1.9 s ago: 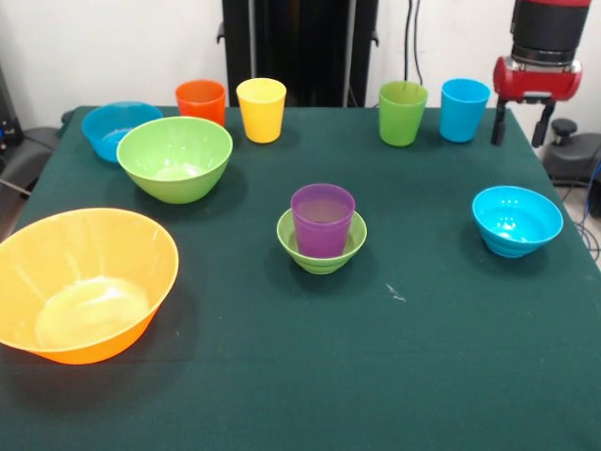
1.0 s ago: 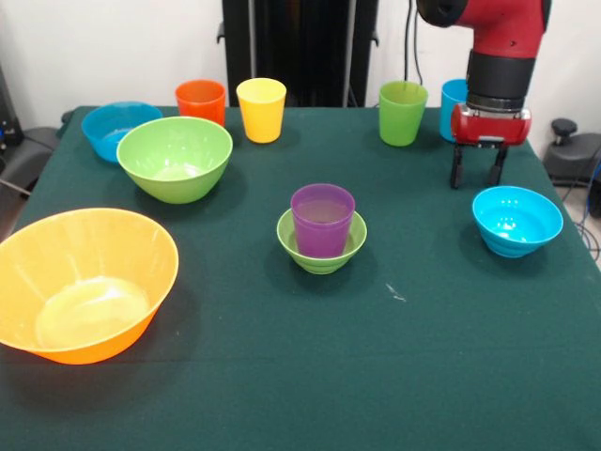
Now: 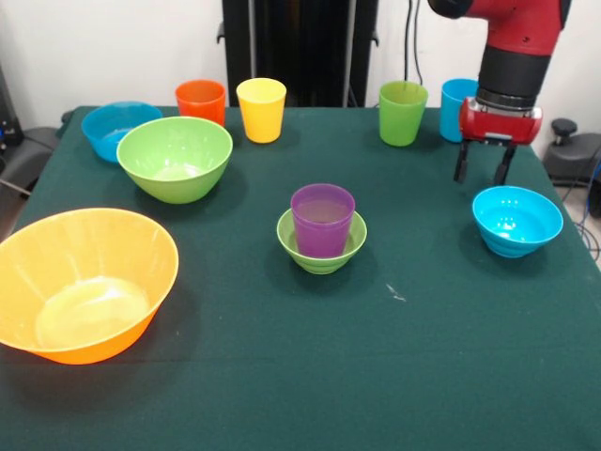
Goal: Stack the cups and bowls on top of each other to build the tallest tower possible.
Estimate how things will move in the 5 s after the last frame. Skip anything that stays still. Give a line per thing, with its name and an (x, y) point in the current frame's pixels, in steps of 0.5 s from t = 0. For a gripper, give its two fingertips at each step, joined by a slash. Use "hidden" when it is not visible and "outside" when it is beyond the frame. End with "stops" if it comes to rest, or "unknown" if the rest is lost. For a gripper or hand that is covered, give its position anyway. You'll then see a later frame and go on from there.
gripper: (494, 189)/(465, 185) (501, 191)/(471, 187) (514, 199)/(483, 195) (529, 199)/(497, 196) (546, 189)/(513, 187) (563, 159)/(529, 158) (548, 165)/(515, 162) (523, 184)/(490, 179) (507, 199)/(474, 194) (493, 209)/(462, 203) (488, 220)/(458, 214)

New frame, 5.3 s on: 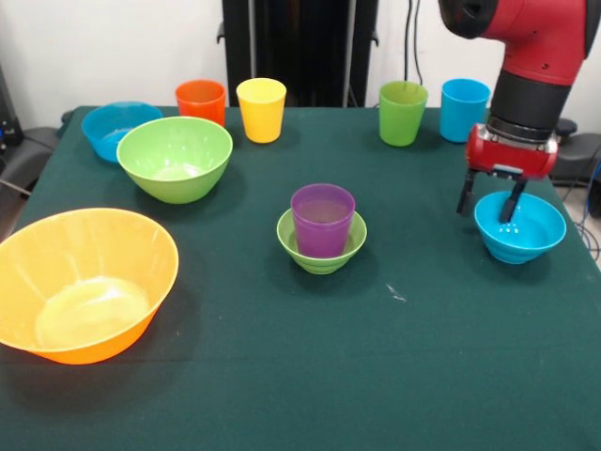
small blue bowl: (519, 226) (522, 227) (522, 227) (538, 232) (538, 234) (531, 223) (538, 202) (551, 174) (543, 150) (483, 142) (429, 140)
gripper: (500, 225)/(469, 218) (507, 233)/(476, 227) (502, 235)/(471, 228) (499, 234)/(494, 233) (501, 234)/(500, 233) (496, 225)/(496, 225) (495, 206)/(495, 206) (511, 178)/(511, 178) (511, 155)/(511, 155) (444, 151)/(444, 151) (386, 149)/(386, 149)

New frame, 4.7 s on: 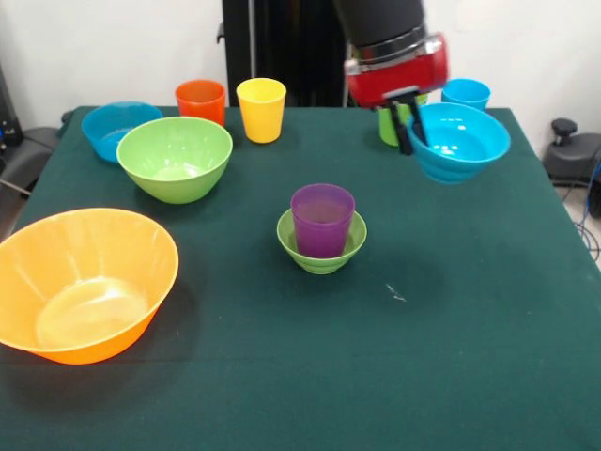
small blue bowl: (457, 142) (416, 138) (426, 151) (426, 157) (412, 152) (393, 144) (364, 142) (320, 146) (312, 149) (322, 154) (333, 164)
gripper: (413, 152)/(413, 152) (378, 150)/(378, 150) (392, 167)/(392, 167) (391, 173)/(391, 173) (374, 169)/(374, 169) (355, 159)/(355, 159) (317, 158)/(317, 158) (272, 163)/(272, 163) (267, 166)/(267, 166) (282, 170)/(282, 170) (293, 181)/(293, 181)

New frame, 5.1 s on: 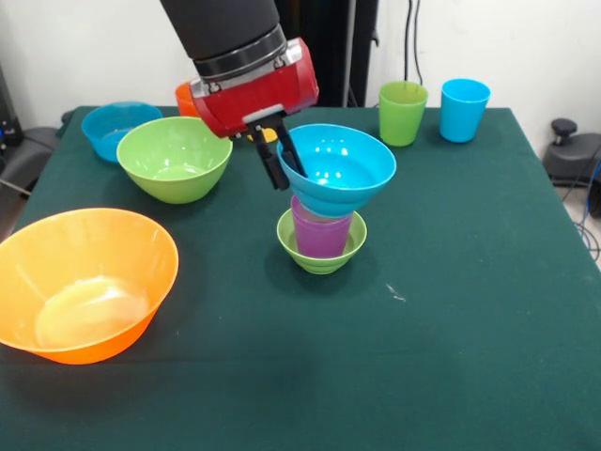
small blue bowl: (336, 168) (341, 179) (346, 183) (347, 187) (332, 188) (316, 180) (313, 163) (334, 148) (344, 148) stops
gripper: (298, 188)/(298, 188) (305, 198)/(305, 198) (310, 202)/(310, 202) (313, 206)/(313, 206) (292, 206)/(292, 206) (268, 199)/(268, 199) (287, 175)/(287, 175) (308, 166)/(308, 166) (315, 167)/(315, 167) stops

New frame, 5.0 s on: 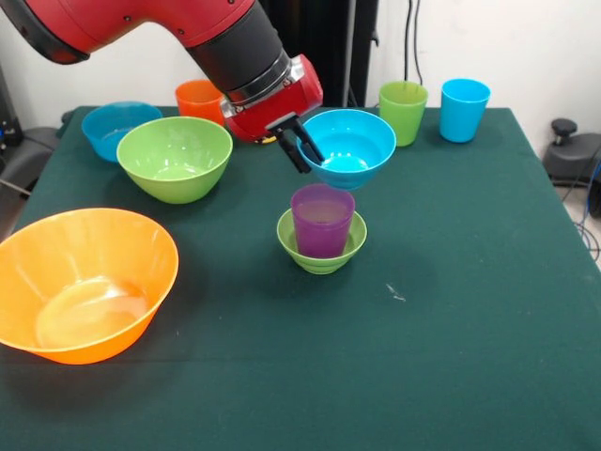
small blue bowl: (346, 148) (342, 148) (332, 151) (319, 157) (312, 173) (316, 186) (322, 190) stops
gripper: (317, 167)/(317, 167) (314, 166)/(314, 166) (301, 169)/(301, 169) (286, 174)/(286, 174) (277, 187)/(277, 187) (284, 203)/(284, 203) (291, 205)/(291, 205) stops

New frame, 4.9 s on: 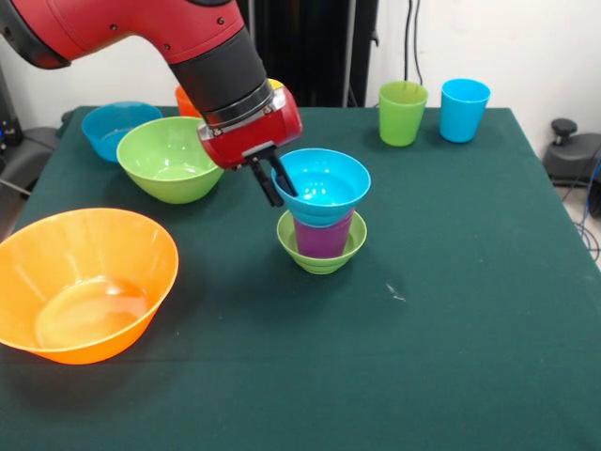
small blue bowl: (320, 186) (331, 177) (340, 169) (338, 171) (336, 173) (325, 181) (315, 190) (311, 192) (313, 190) (320, 186) (323, 185)
gripper: (289, 201)/(289, 201) (301, 192)/(301, 192) (311, 185)/(311, 185) (309, 188)/(309, 188) (307, 189)/(307, 189) (299, 195)/(299, 195) (282, 206)/(282, 206) (279, 208)/(279, 208) (282, 206)/(282, 206) (290, 200)/(290, 200) (291, 199)/(291, 199)

